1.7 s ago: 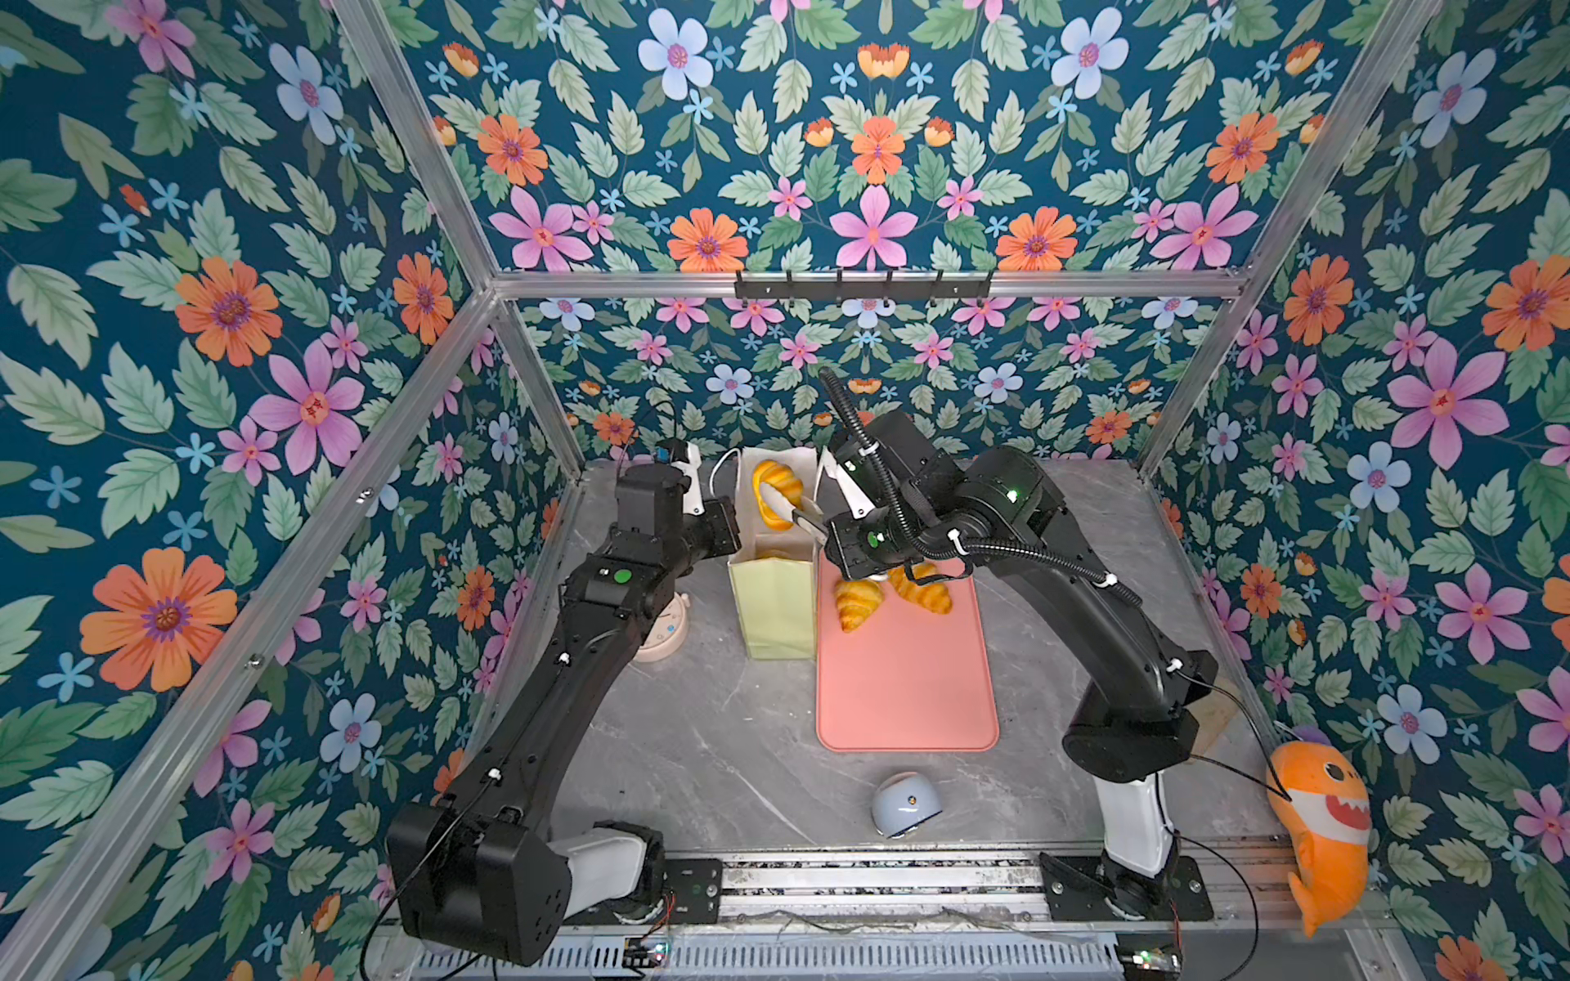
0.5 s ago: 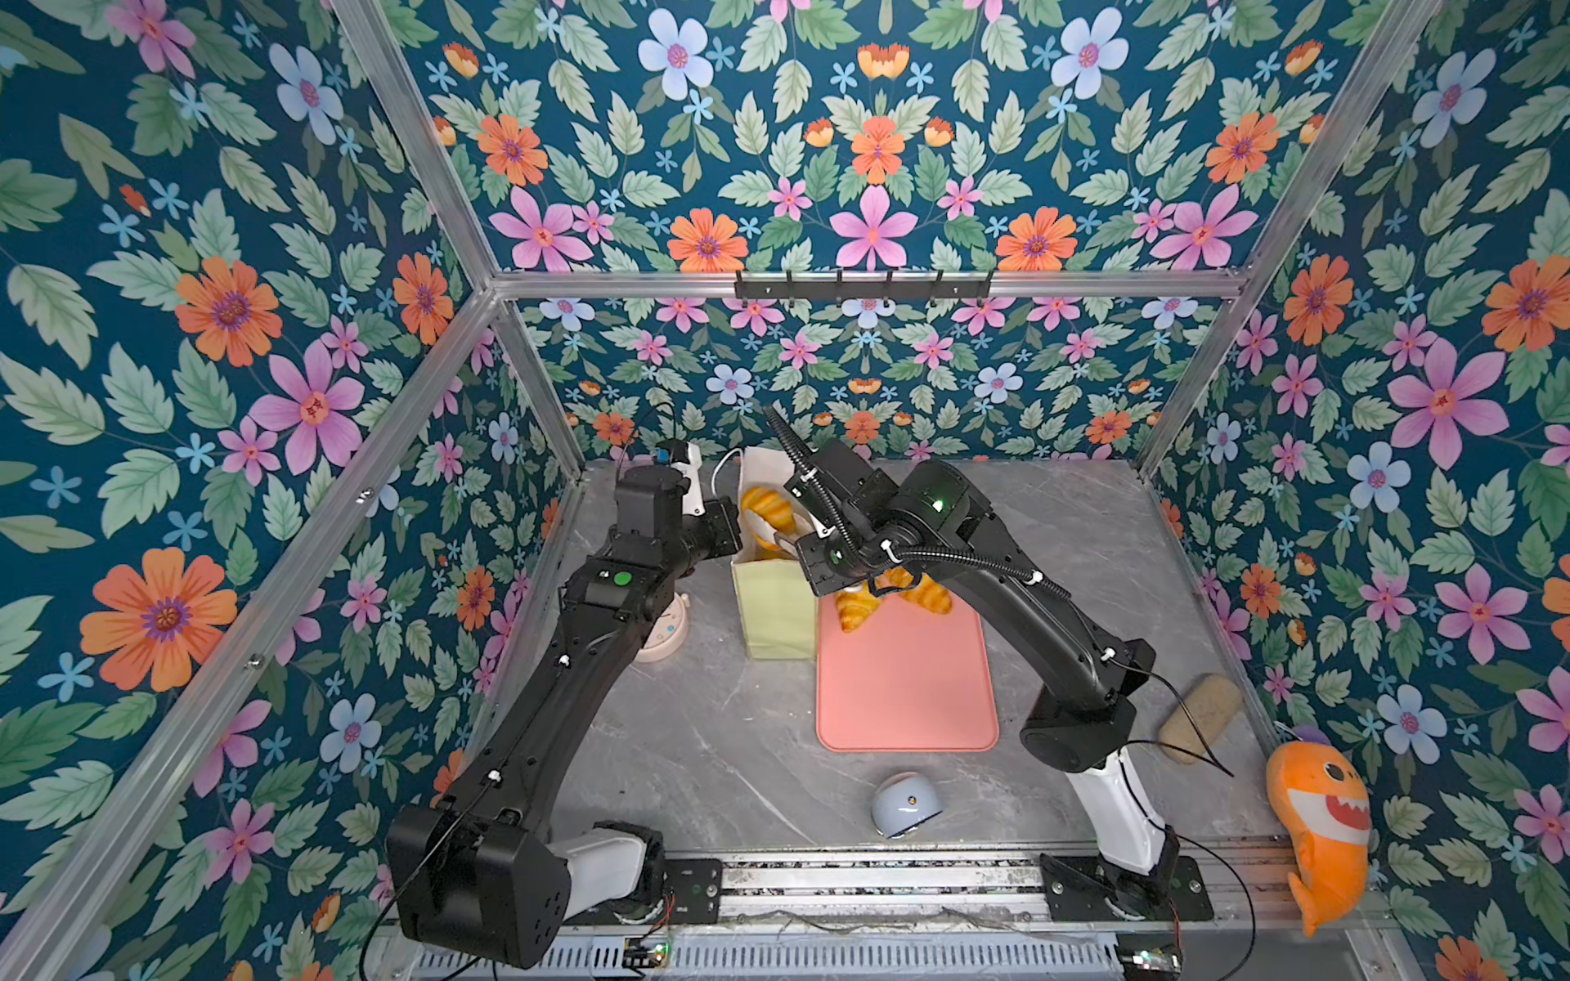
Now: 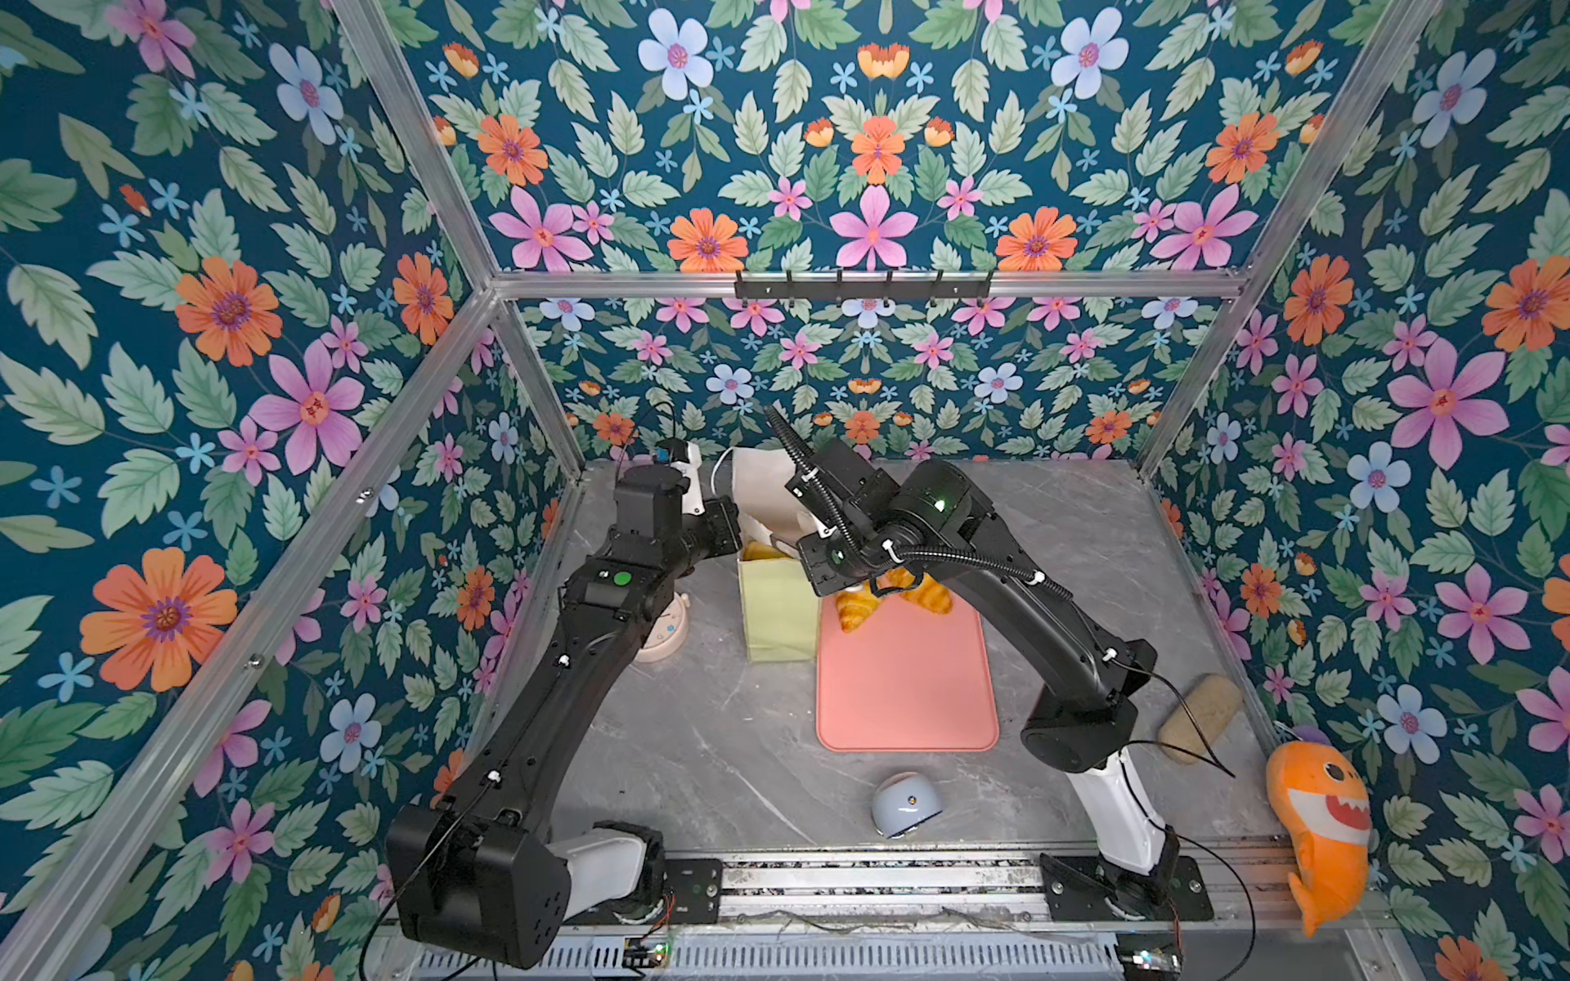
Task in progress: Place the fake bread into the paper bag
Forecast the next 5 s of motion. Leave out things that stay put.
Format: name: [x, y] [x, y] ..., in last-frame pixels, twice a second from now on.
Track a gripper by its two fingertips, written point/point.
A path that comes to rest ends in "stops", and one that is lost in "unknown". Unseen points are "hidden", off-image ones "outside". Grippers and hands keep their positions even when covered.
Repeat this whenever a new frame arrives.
white-tipped metal tongs: [809, 544] [811, 525] [854, 507] [939, 507] [970, 549] [955, 590] [946, 594] [939, 591] stops
right gripper: [807, 557]/[827, 540] [830, 549]/[848, 530] [886, 542]/[905, 523] [969, 548]/[990, 530] [993, 578]/[1013, 561] [965, 604]/[983, 585] [954, 605]/[971, 586] [948, 602]/[965, 582] stops

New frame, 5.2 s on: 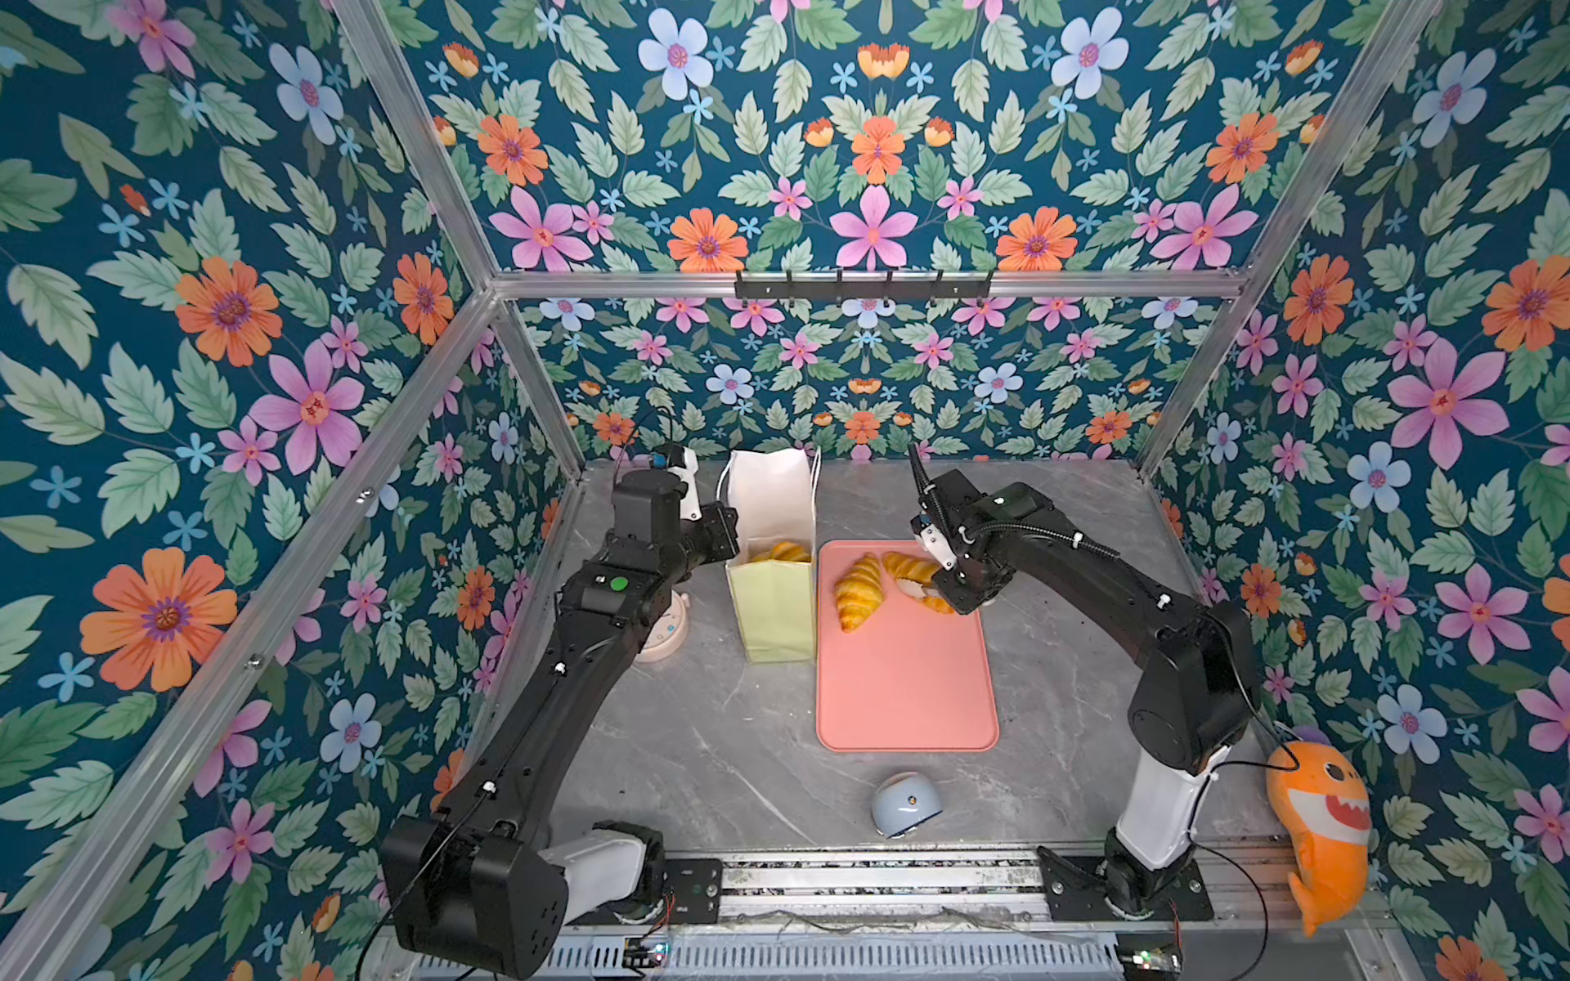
long fake croissant: [920, 581] [927, 572] [933, 535] [928, 502] [891, 481] [835, 468] [790, 466] [782, 470] [778, 480] [775, 490] [768, 502]
white-tipped metal tongs: [937, 586] [949, 582] [959, 549] [962, 526] [939, 513] [892, 505] [844, 501] [829, 503] [822, 512] [813, 517] [802, 531]
right gripper: [945, 596]/[957, 581] [951, 589]/[964, 577] [969, 562]/[981, 550] [983, 550]/[993, 535] [966, 546]/[979, 533] [929, 544]/[943, 532] [883, 542]/[898, 530] [860, 542]/[874, 530] [845, 547]/[860, 532] [830, 547]/[845, 532] [816, 555]/[829, 540]

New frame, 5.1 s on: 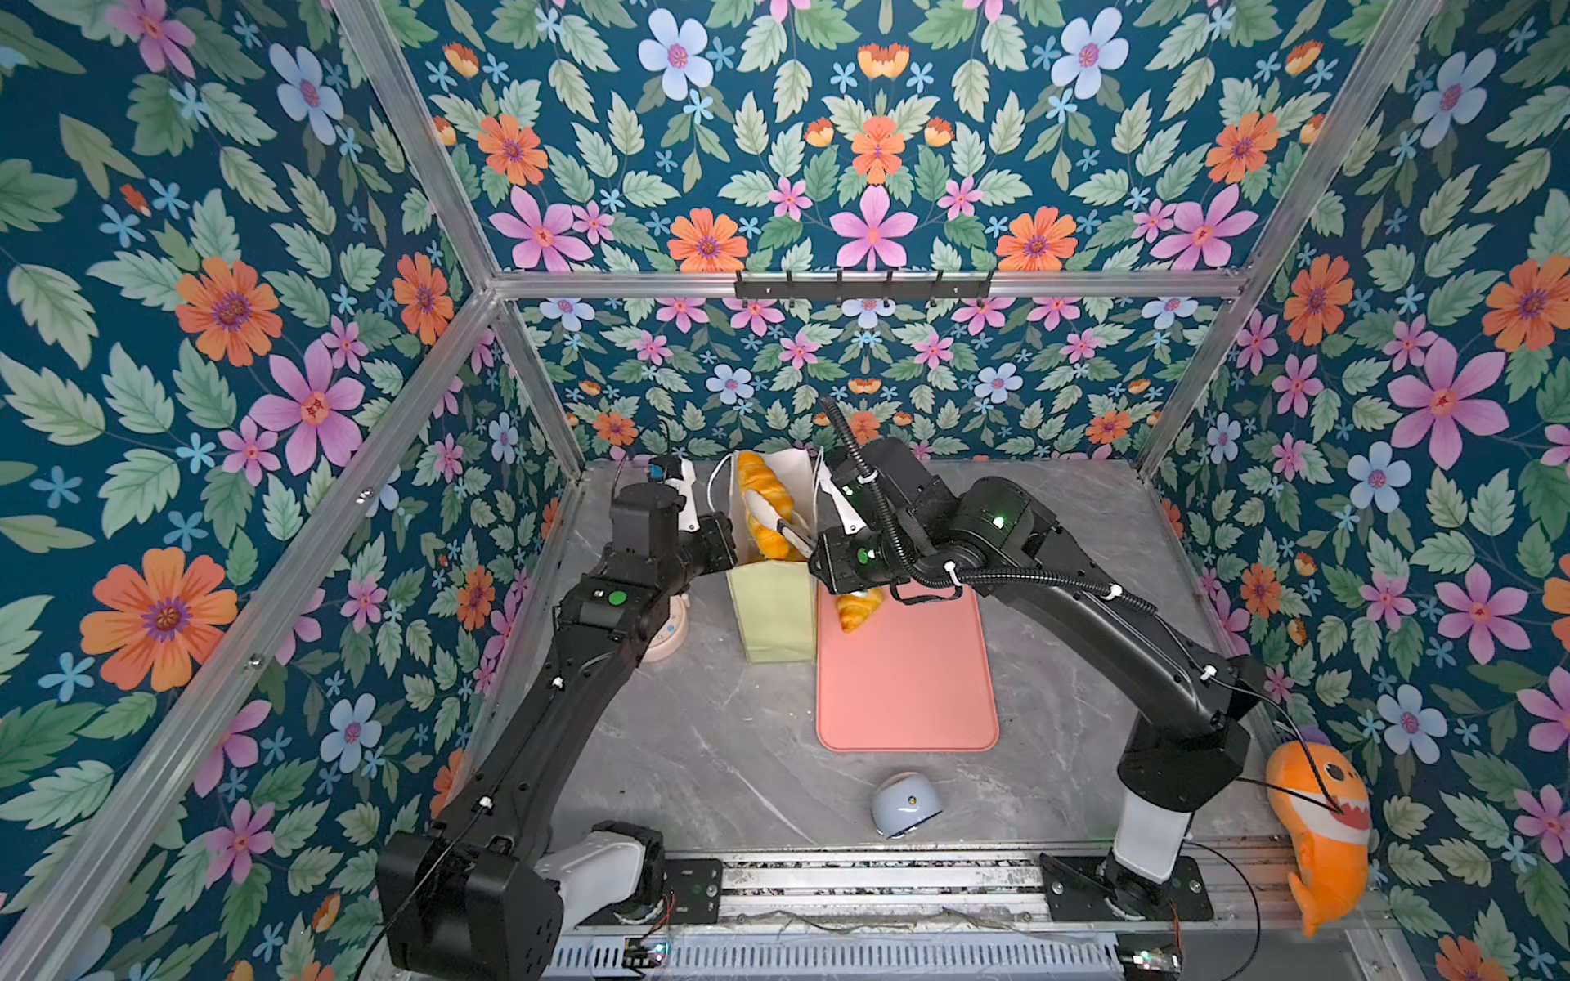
long fake croissant: [765, 505] [770, 508] [775, 510] [773, 513] [780, 559] stops
white-tipped metal tongs: [800, 535] [802, 541] [805, 547] [805, 547] [805, 544] [795, 528] [836, 499] [927, 485] [958, 520] [923, 564] [888, 582]
right gripper: [812, 557]/[824, 542] [808, 557]/[822, 543] [805, 557]/[819, 544] [805, 557]/[819, 544] [802, 559]/[822, 542] [816, 554]/[834, 535] [868, 540]/[888, 522] [952, 532]/[973, 515] [972, 556]/[992, 541] [929, 583]/[949, 566] [889, 595]/[913, 578]

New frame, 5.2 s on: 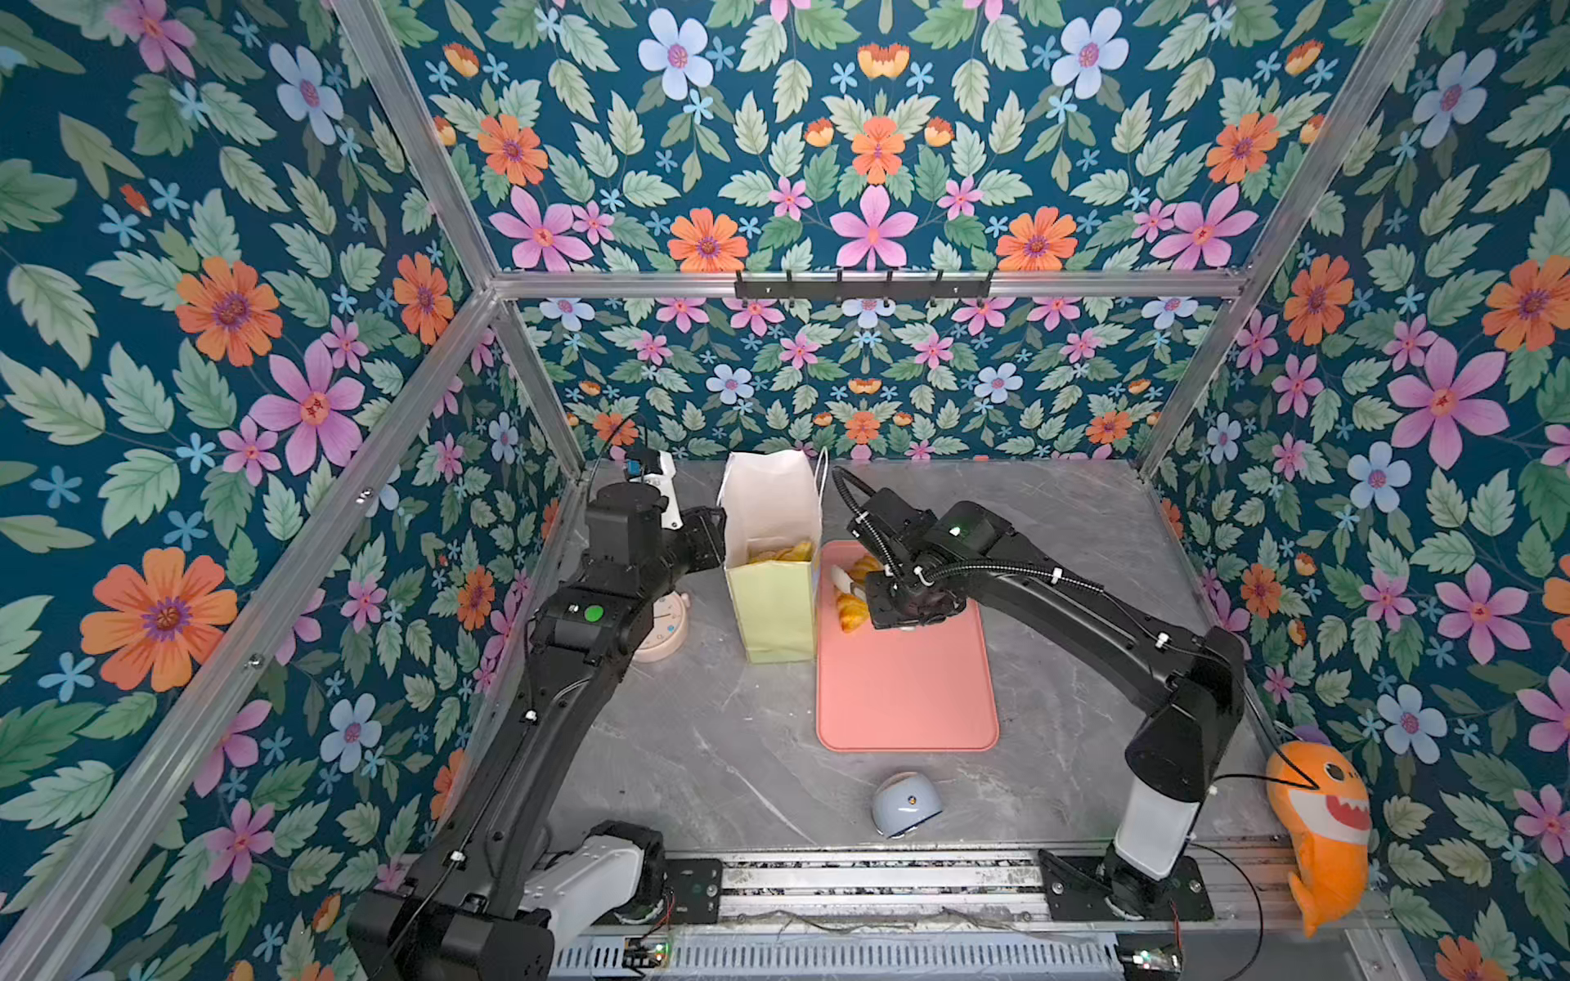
fake croissant: [859, 591] [859, 591] [859, 591] [859, 591] hidden hidden [903, 601] [903, 599] hidden [908, 525] [906, 497]
white-tipped metal tongs: [876, 589] [875, 591] [874, 593] [872, 592] [874, 591] [896, 595] [909, 600] [908, 601] [914, 592] [927, 558] [935, 521]
right gripper: [871, 601]/[898, 584] [865, 602]/[894, 587] [859, 603]/[891, 591] [857, 601]/[887, 590] [862, 598]/[885, 589] [885, 603]/[906, 593] [896, 606]/[918, 596] [895, 606]/[918, 596] [902, 602]/[924, 592] [925, 572]/[943, 561] [948, 546]/[964, 534]

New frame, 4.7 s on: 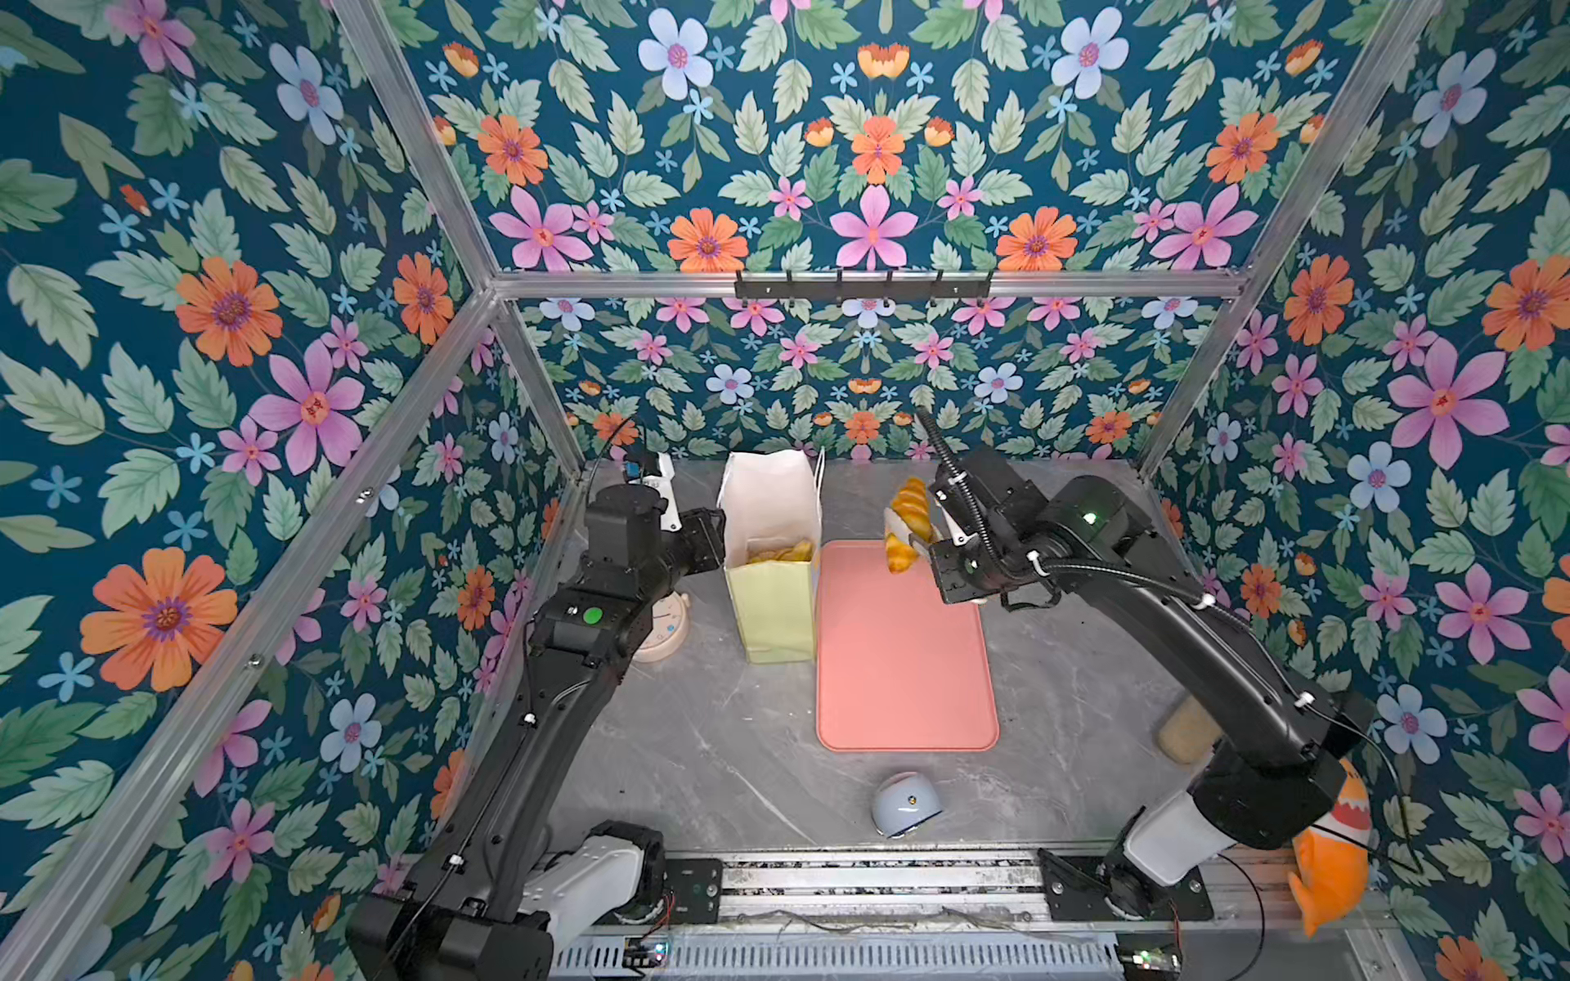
fake croissant: [908, 525] [905, 478] [853, 468] [807, 487] [782, 493] [775, 495] [773, 500] [769, 496] [766, 500] [766, 507] [765, 521]
white-tipped metal tongs: [932, 542] [937, 508] [894, 498] [846, 511] [821, 515] [812, 519] [805, 526] [800, 521] [795, 524] [792, 536] [792, 544]
right gripper: [935, 559]/[952, 547] [957, 537]/[972, 525] [922, 534]/[937, 521] [879, 543]/[894, 528] [860, 547]/[875, 532] [845, 549]/[859, 534] [822, 547]/[835, 532] [821, 545]/[834, 530] [813, 547]/[826, 532] [803, 552]/[816, 537] [800, 558]/[815, 541]

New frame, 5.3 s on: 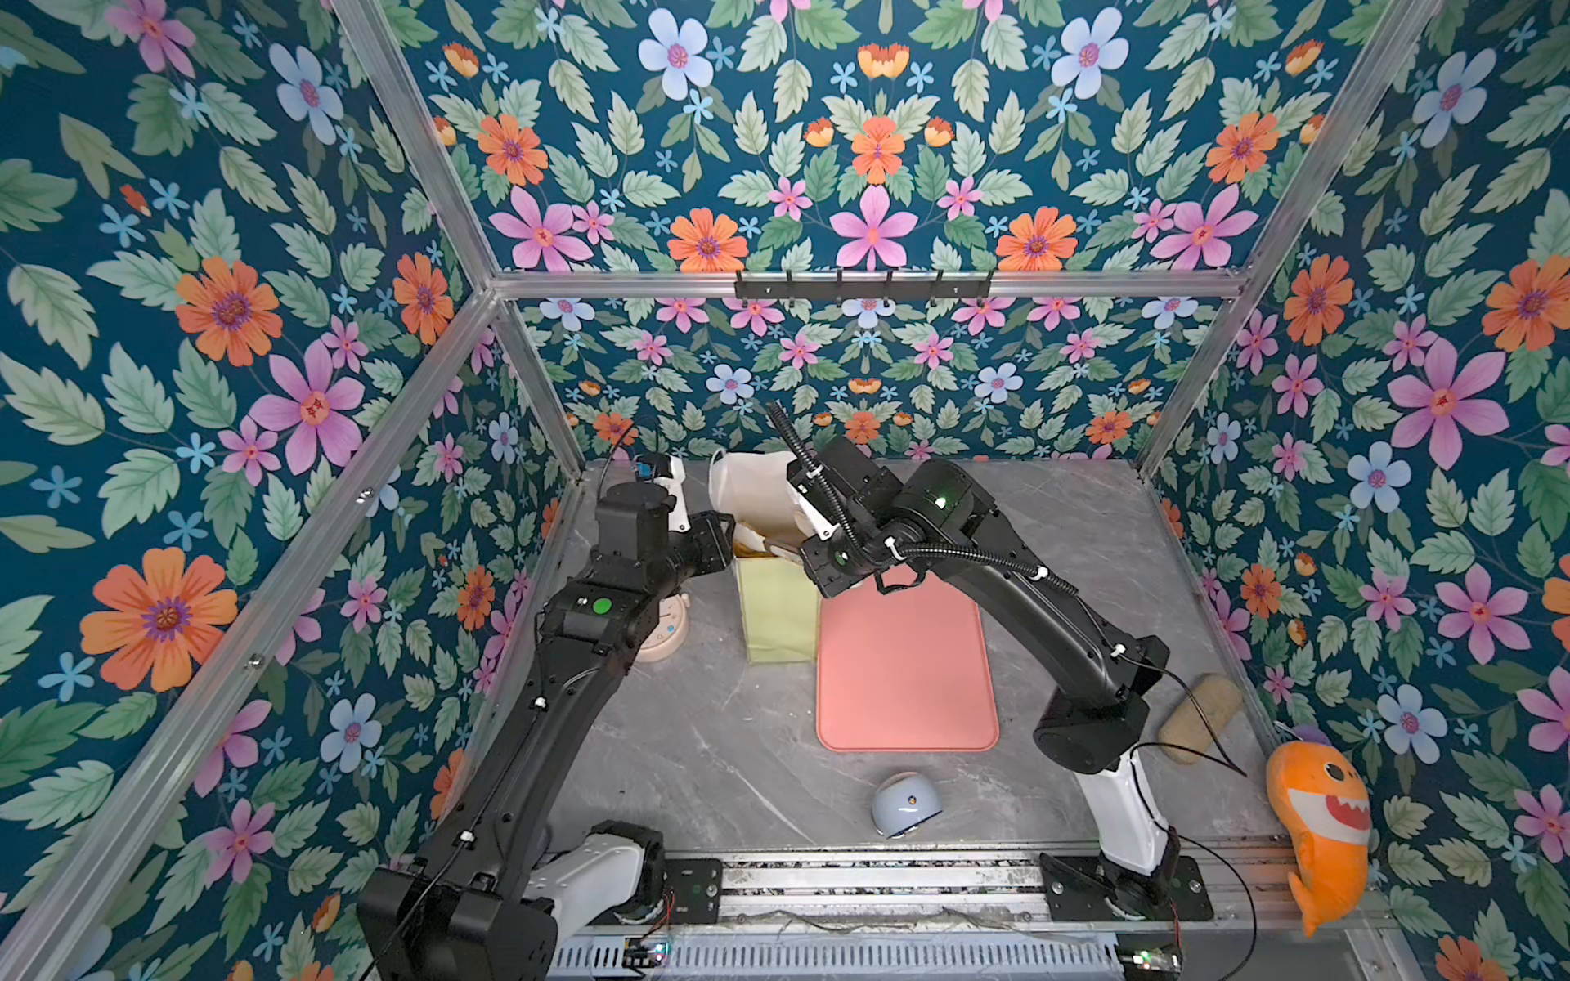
white-tipped metal tongs: [792, 544] [792, 537] [846, 498] [917, 532] [991, 578] [1017, 600] [1011, 607] stops
left gripper: [734, 520]/[731, 544] [731, 515]/[731, 542] [712, 502]/[716, 538] [689, 511]/[703, 556] [667, 523]/[690, 577] [659, 527]/[685, 586] [661, 527]/[686, 586] [655, 535]/[685, 584] [618, 571]/[679, 572] [583, 608]/[672, 567] [576, 632]/[662, 604]
right gripper: [800, 559]/[817, 540] [812, 554]/[827, 535] [879, 535]/[900, 517] [935, 560]/[958, 548] [989, 593]/[1013, 586] [1008, 611]/[1035, 606] [1004, 619]/[1035, 616] [1002, 621]/[1038, 619] [1009, 602]/[1049, 601] [1016, 584]/[1061, 584] [1032, 607]/[1075, 605]

